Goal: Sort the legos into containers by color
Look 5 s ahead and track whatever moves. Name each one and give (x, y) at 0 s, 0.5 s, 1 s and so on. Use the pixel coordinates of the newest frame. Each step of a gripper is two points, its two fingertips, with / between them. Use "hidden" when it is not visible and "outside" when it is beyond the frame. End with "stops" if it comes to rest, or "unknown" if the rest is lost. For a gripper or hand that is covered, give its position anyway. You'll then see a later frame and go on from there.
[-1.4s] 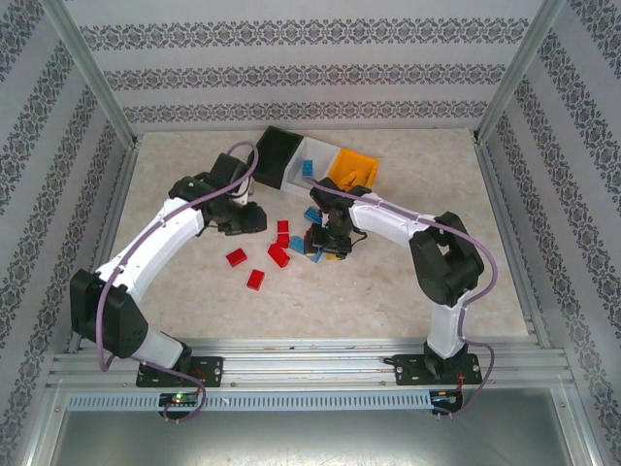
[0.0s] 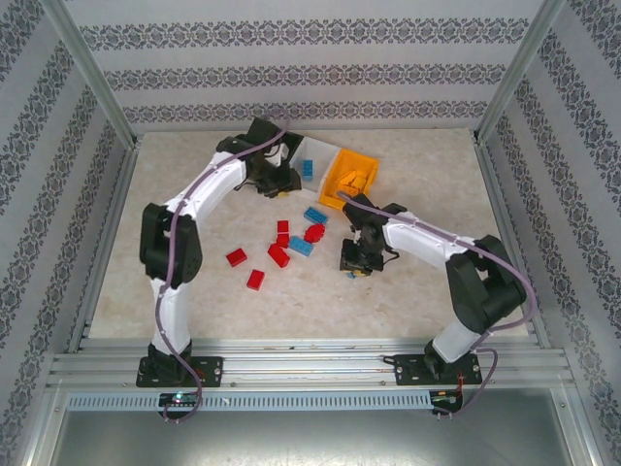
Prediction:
small blue lego brick: (351, 273) (341, 239) (330, 206) (319, 172) (318, 167) (317, 166) (317, 166) (317, 166) hidden hidden hidden
robot's left gripper: (289, 193)/(297, 190) (308, 172)/(325, 164) (278, 183)/(303, 175) (230, 272)/(256, 265) (221, 287)/(248, 280) (235, 291)/(261, 288) (241, 279)/(264, 280) (245, 241)/(271, 243) (294, 222)/(318, 228) (304, 214)/(328, 223) (311, 213)/(328, 220)
robot's right gripper: (346, 271)/(353, 273) (355, 264)/(361, 266) (340, 228)/(346, 231) (313, 164)/(318, 167) (308, 140)/(320, 149) (326, 203)/(340, 212) (334, 246)/(349, 252) (333, 248)/(350, 255) (343, 256)/(360, 264) (361, 263)/(378, 274) (363, 265)/(380, 277)

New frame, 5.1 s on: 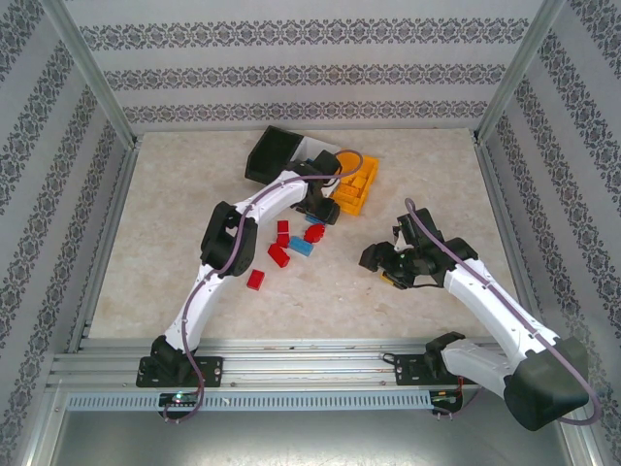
blue lego brick: (315, 217) (312, 200) (309, 182) (305, 173) stops
small red lego brick: (316, 230) (316, 233) (316, 237) (315, 239) (315, 239) (315, 240) (315, 241) (316, 242) (325, 242) (327, 237) (323, 230)
robot's left gripper: (311, 213)/(328, 220) (302, 210)/(320, 215) (290, 157)/(309, 153) (297, 165)/(319, 155) (285, 165)/(315, 157) (228, 245)/(263, 242) (218, 265)/(252, 260) (220, 265)/(255, 261) stops
robot's right gripper: (363, 265)/(380, 276) (361, 263)/(378, 274) (363, 267)/(380, 278) (365, 268)/(381, 279) (344, 261)/(362, 270) (310, 246)/(330, 252) (309, 243)/(327, 248) (313, 243)/(328, 248) (329, 243)/(344, 247) (325, 238)/(342, 243) (333, 240)/(339, 241)

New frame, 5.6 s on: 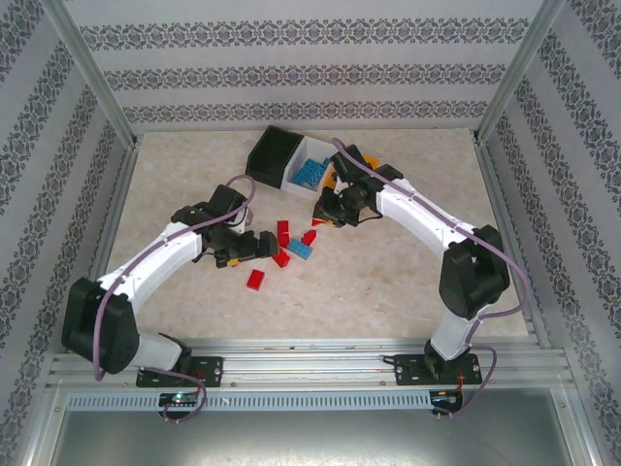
small red lego brick: (318, 220) (304, 189) (290, 158) (284, 147) (276, 154) (272, 158) stops
robot's left gripper: (241, 260)/(273, 254) (255, 250)/(284, 238) (245, 254)/(270, 237) (239, 259)/(265, 242) (230, 272)/(257, 256) (221, 271)/(251, 256) (206, 267)/(239, 253) (212, 269)/(243, 253) (217, 266)/(247, 252) (223, 261)/(244, 252) (233, 255)/(248, 248)
robot's right gripper: (318, 218)/(323, 221) (310, 185)/(314, 188) (290, 149)/(294, 152) (286, 144)/(290, 147) (278, 138)/(284, 149) (279, 135)/(288, 148) (283, 196)/(299, 204) (297, 228)/(314, 234) (299, 234)/(317, 240) (301, 234)/(320, 240) (303, 239)/(322, 245)

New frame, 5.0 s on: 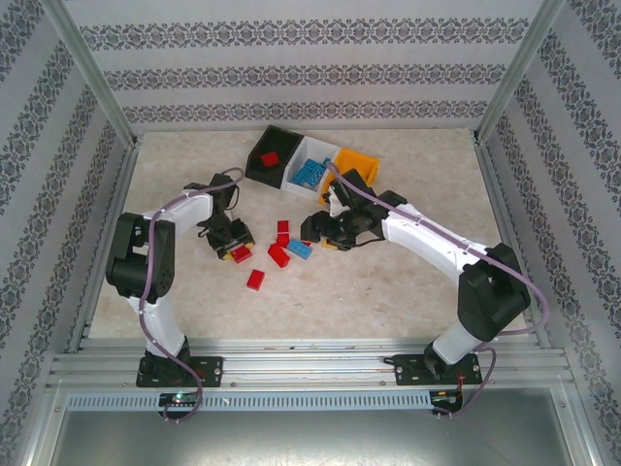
red lego brick: (241, 253) (263, 183) (277, 161) (281, 152) stops
red lego brick: (255, 280) (255, 280) (255, 280) (255, 280) (255, 280) (255, 280) (255, 280) (258, 277) (268, 222) (276, 165) (280, 146)
robot's left gripper: (233, 256)/(248, 248) (258, 187)/(267, 175) (274, 150)/(278, 133) (274, 154)/(279, 135) (239, 203)/(257, 191) (238, 280)/(261, 283) (242, 288)/(263, 292) (250, 283)/(261, 286) (262, 222)/(271, 219) (279, 167)/(283, 159) (275, 145)/(281, 128)
robot's right gripper: (303, 239)/(322, 245) (321, 247)/(340, 254) (344, 260)/(362, 270) (337, 262)/(357, 271) (314, 236)/(332, 244) (318, 239)/(336, 248) (327, 247)/(345, 256) (331, 251)/(348, 260) (339, 260)/(357, 270) (348, 273)/(365, 285) (347, 274)/(364, 286)

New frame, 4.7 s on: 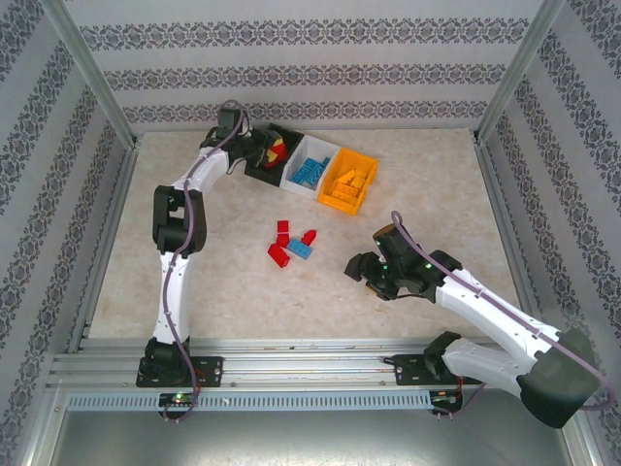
small red lego brick: (309, 237) (309, 237) (309, 237) (309, 237) (309, 238) (309, 241) (303, 236) (298, 231) (297, 230) (301, 227) (310, 219)
robot's left gripper: (276, 152)/(279, 142) (274, 155)/(281, 138) (306, 203)/(325, 204) (299, 233)/(318, 240) (303, 237)/(318, 245) (303, 237)/(312, 240) (263, 182)/(268, 175) (265, 160)/(272, 149) (281, 225)/(300, 224) (269, 230)/(290, 231) (272, 230)/(289, 231)
robot's right gripper: (349, 274)/(366, 286) (344, 271)/(362, 283) (362, 260)/(379, 274) (366, 264)/(382, 277) (370, 269)/(385, 282) (370, 271)/(386, 285) (363, 271)/(379, 285) (355, 266)/(372, 279) (343, 258)/(361, 268) stops

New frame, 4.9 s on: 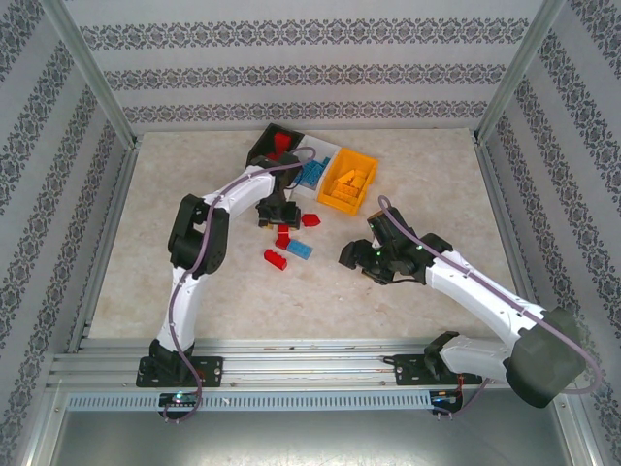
small red lego brick: (310, 219) (310, 219) (310, 219) (310, 219) (310, 219) (310, 219) (310, 219) (311, 219) (311, 219) (312, 219) (298, 199)
red lego brick: (282, 227) (274, 211) (265, 195) (273, 160) (279, 151) (278, 159) (278, 159) (278, 159) hidden hidden hidden
robot's left gripper: (272, 228)/(290, 229) (274, 232)/(284, 232) (261, 207)/(270, 203) (269, 158)/(273, 151) (272, 151)/(278, 136) (249, 175)/(262, 160) (237, 232)/(255, 221) (236, 231)/(255, 221) (234, 238)/(252, 226) stops
robot's right gripper: (343, 262)/(362, 272) (344, 265)/(362, 274) (342, 267)/(361, 277) (323, 245)/(343, 255) (317, 242)/(338, 250) (295, 222)/(318, 228) (295, 211)/(318, 213) (300, 217)/(321, 214) (304, 224)/(321, 220) (308, 222)/(315, 220) (297, 210)/(302, 211)

